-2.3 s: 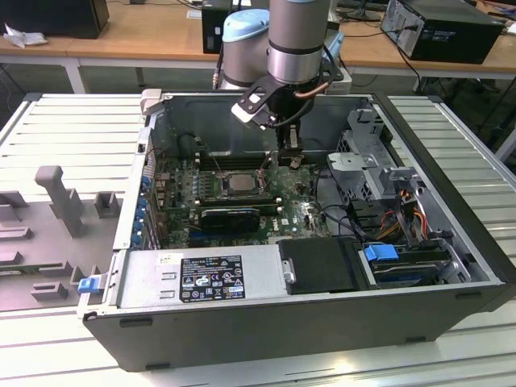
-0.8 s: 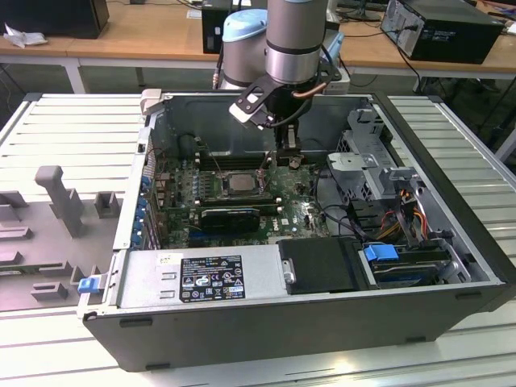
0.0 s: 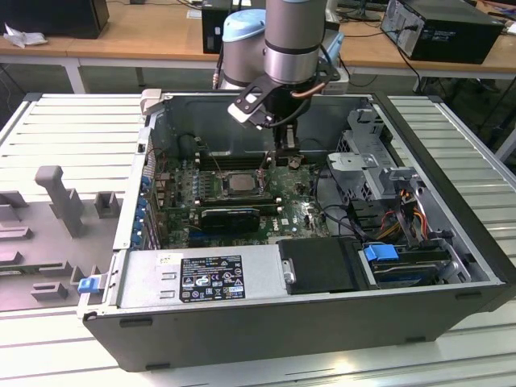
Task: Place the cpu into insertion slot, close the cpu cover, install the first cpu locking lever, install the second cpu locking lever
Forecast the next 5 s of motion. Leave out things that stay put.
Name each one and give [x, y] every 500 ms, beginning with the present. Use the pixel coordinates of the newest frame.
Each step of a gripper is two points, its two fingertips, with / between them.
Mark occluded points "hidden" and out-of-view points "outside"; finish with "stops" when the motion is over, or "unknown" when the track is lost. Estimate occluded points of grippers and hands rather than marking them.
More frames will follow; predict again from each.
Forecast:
metal CPU socket cover: [263, 171] [263, 171] [262, 170] [262, 170] [262, 170] [261, 170] [253, 175] [243, 182] stops
gripper: [281, 166]/[281, 166] [280, 166]/[280, 166] [279, 166]/[279, 166] [278, 166]/[278, 166] [276, 166]/[276, 166] [273, 166]/[273, 166] [270, 166]/[270, 166] [268, 166]/[268, 166] [266, 166]/[266, 166] stops

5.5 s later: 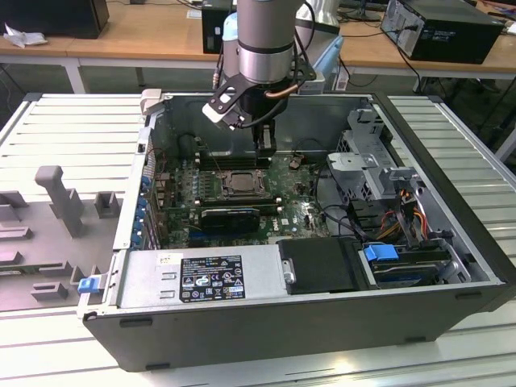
gripper: [262, 166]/[262, 166] [256, 167]/[256, 167] [246, 173]/[246, 173] [242, 174]/[242, 174] [239, 174]/[239, 174] [239, 170]/[239, 170] [240, 166]/[240, 166] [240, 159]/[240, 158] stops

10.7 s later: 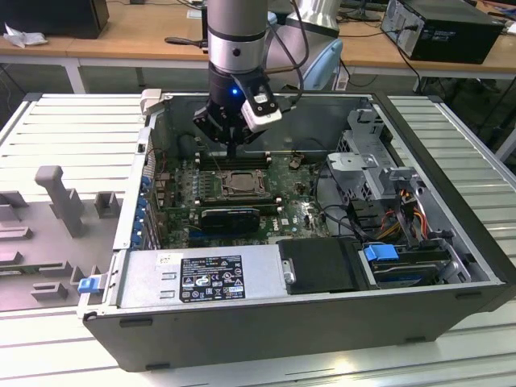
metal CPU locking lever: [214, 159] [214, 159] [214, 159] [214, 159] [214, 159] [214, 159] [219, 158] [223, 159] [227, 161] [232, 163] [236, 165]
gripper: [231, 160]/[231, 160] [226, 160]/[226, 160] [209, 162]/[209, 162] [203, 161]/[202, 161] [201, 157]/[201, 157] [202, 155]/[202, 155] [210, 155]/[210, 155] [224, 156]/[223, 156] stops

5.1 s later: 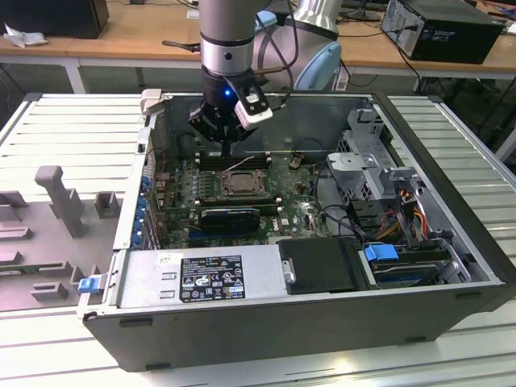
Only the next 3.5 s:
gripper: [226, 157]/[226, 157] [227, 156]/[226, 156] [230, 156]/[230, 156] [234, 159]/[233, 159] [240, 160]/[239, 160] [244, 162]/[244, 162] [247, 164]/[247, 164] [248, 168]/[248, 168]

